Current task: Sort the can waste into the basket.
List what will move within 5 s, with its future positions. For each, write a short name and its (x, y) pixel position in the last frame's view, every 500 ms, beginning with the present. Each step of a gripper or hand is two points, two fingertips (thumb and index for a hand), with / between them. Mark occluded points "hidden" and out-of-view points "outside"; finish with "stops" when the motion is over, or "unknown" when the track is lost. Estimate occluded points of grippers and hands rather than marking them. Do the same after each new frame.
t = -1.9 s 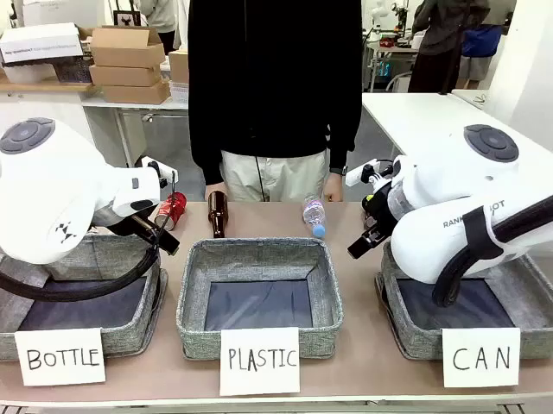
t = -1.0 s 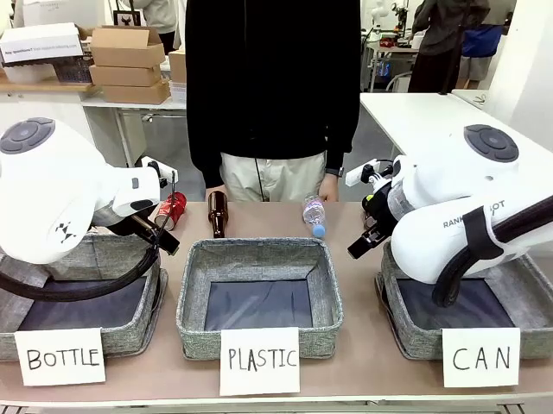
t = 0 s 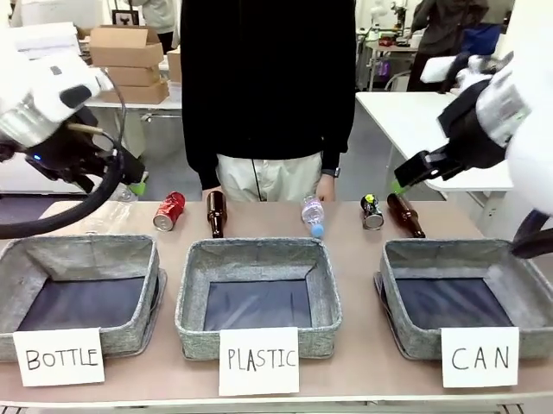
small plastic water bottle with blue cap: (314, 216) (314, 216) (310, 199) (290, 115) (274, 26) (268, 48) (266, 249) (271, 297) stops
hand on the left: (221, 206)/(214, 213) (221, 206)/(214, 213) (221, 206)/(214, 213) (221, 206)/(214, 213) (221, 206)/(214, 213) (218, 205)/(211, 212) (209, 200)/(202, 205) (211, 201)/(204, 208) (211, 205)/(204, 212) (205, 205)/(198, 212) (206, 205)/(199, 212)
hand on the right: (316, 201)/(322, 207) (315, 188)/(319, 198) (309, 164)/(314, 174) (284, 97)/(298, 93) (266, 27)/(288, 14) (259, 49)/(285, 25) (259, 233)/(267, 245) (280, 195)/(282, 208) (308, 187)/(312, 193) (298, 198)/(304, 204) (302, 199)/(308, 204)
robot's left gripper: (142, 191)/(96, 187) (132, 147)/(108, 174) (72, 93)/(88, 149) (69, 90)/(83, 148) (68, 90)/(83, 147) (106, 123)/(89, 161) (115, 158)/(83, 175) (140, 162)/(107, 176) (174, 198)/(141, 199) (177, 200)/(144, 201) (186, 215)/(155, 213)
robot's right gripper: (441, 178)/(397, 187) (444, 186)/(417, 161) (482, 166)/(487, 110) (479, 172)/(482, 116) stops

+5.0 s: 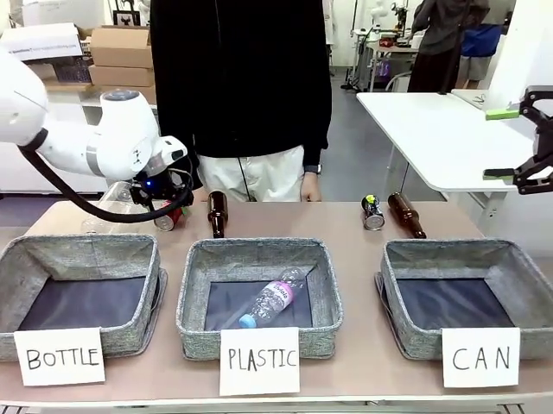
red soda can: (170, 211) (170, 211) (171, 211) (167, 206) (142, 181) (94, 161) (108, 173) (242, 158) (416, 171) (463, 244) (455, 257)
brown glass bottle: (406, 215) (406, 215) (406, 215) (406, 215) (404, 203) (373, 134) (273, 40) (270, 34) hidden (272, 28) (272, 29)
hand on the left: (206, 205)/(199, 212) (214, 205)/(207, 212) (218, 205)/(211, 212) stops
hand on the right: (302, 199)/(308, 204) (302, 198)/(308, 204) (307, 193)/(312, 199) (327, 193)/(335, 199) (391, 200)/(415, 205) (361, 136)/(385, 132) (270, 52)/(278, 46) (267, 47)/(275, 41) outside (269, 41)/(276, 35) (269, 42)/(277, 36)
robot's left gripper: (186, 215)/(155, 213) (186, 223)/(161, 221) (180, 222)/(165, 221) (180, 222)/(166, 221) (158, 192)/(143, 193) (102, 184)/(80, 194) (106, 184)/(85, 193) (259, 170)/(241, 175) (438, 180)/(417, 180) (472, 274)/(451, 267) (475, 268)/(440, 256)
robot's right gripper: (482, 173)/(484, 118) (482, 173)/(484, 118) (482, 173)/(485, 118) (482, 173)/(485, 118) (482, 173)/(485, 118) (483, 173)/(485, 118) (482, 174)/(484, 119) outside outside stops

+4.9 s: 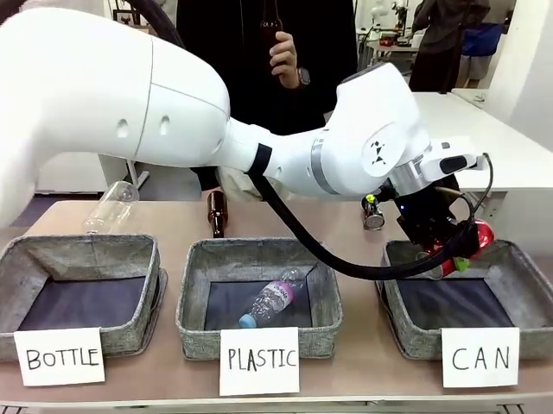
red soda can: (456, 249) (450, 290) (448, 315) stops
brown glass bottle: (272, 28) (273, 30) (273, 31) hidden hidden (260, 28) (164, 174) (89, 292) (102, 303) stops
hand on the left: (219, 206)/(213, 213) (220, 206)/(213, 213) (220, 206)/(213, 213) (225, 185)/(220, 193) (249, 82)/(254, 95) (257, 19)/(264, 35) (167, 175)/(152, 178) (95, 285)/(65, 281) (112, 223)/(95, 231) (191, 208)/(182, 215) (208, 201)/(201, 208)
hand on the right: (269, 41)/(276, 35) (270, 43)/(278, 37) (270, 44)/(278, 38) outside outside (271, 36)/(269, 54) (294, 125)/(295, 135) (311, 196)/(316, 200) (307, 198)/(312, 202) (300, 199)/(306, 204) (298, 199)/(304, 205)
robot's left gripper: (471, 269)/(444, 259) (477, 266)/(441, 255) (472, 255)/(429, 243) (331, 177)/(293, 180) (161, 126)/(139, 167) (66, 109)/(74, 164) (83, 109)/(85, 163) stops
robot's right gripper: outside outside outside outside (449, 147)/(449, 87) (409, 130)/(406, 73) (406, 130)/(405, 69) (406, 130)/(406, 70) (394, 154)/(367, 120) (415, 182)/(378, 165) (410, 209)/(374, 202)

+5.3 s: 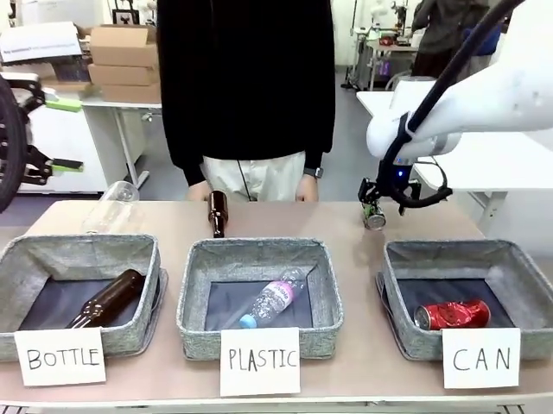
red soda can: (452, 314) (452, 314) (452, 314) (452, 314) (452, 314) (452, 314) (452, 314) (452, 314) (452, 314) (443, 304) (442, 295)
brown glass bottle: (218, 213) (220, 206) (234, 136) (241, 27) (153, 131) (59, 287) (73, 301) stops
black Pepsi can: (372, 212) (372, 212) (373, 213) (374, 214) (375, 209) (385, 191) (431, 212) (473, 260) (476, 269) (457, 311) (446, 319)
hand on the left: (209, 198)/(202, 206) (226, 188)/(210, 194) (238, 134)/(227, 138) (237, 23)/(247, 27) (176, 125)/(158, 156) (75, 278)/(34, 287) (105, 256)/(76, 265) (208, 162)/(205, 169) (211, 204)/(203, 210) (213, 201)/(206, 208) (159, 170)/(147, 175)
hand on the right: (297, 199)/(303, 205) (303, 200)/(308, 206) (308, 201)/(313, 207) (307, 202)/(313, 208) (307, 201)/(312, 207) (308, 199)/(314, 204) (307, 199)/(312, 204) (301, 201)/(306, 207) stops
robot's right gripper: (401, 216)/(369, 214) (395, 214)/(363, 212) (386, 219)/(366, 218) (382, 222)/(367, 221) (382, 222)/(369, 221) (385, 194)/(372, 191) (437, 224)/(425, 219) (478, 276)/(468, 270) (490, 283)/(465, 268) (482, 269)/(459, 252) (473, 260)/(451, 238)

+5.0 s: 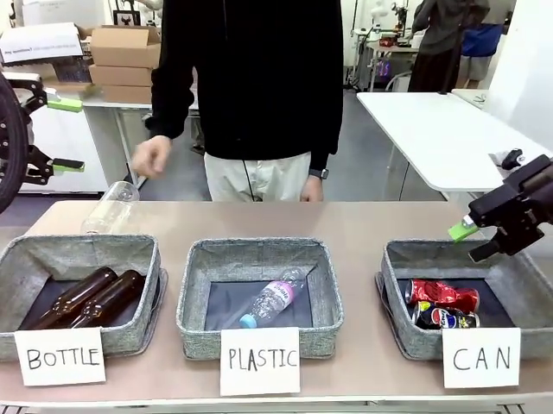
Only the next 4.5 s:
small plastic water bottle with blue cap: (273, 298) (273, 298) (273, 298) (273, 298) (274, 298) (282, 302) (292, 309) stops
large clear plastic bottle: (111, 211) (188, 168) (265, 27) (248, 117) (228, 272) (235, 296) (243, 298) stops
hand on the left: (159, 170)/(147, 175) (200, 144)/(189, 175) (253, 20)/(268, 37) (262, 108)/(234, 113) (246, 246)/(203, 266) (256, 254)/(215, 266) (234, 171)/(230, 179) (205, 205)/(199, 212) stops
robot's right gripper: (473, 260)/(451, 238) (467, 197)/(494, 149) (462, 205)/(484, 158) stops

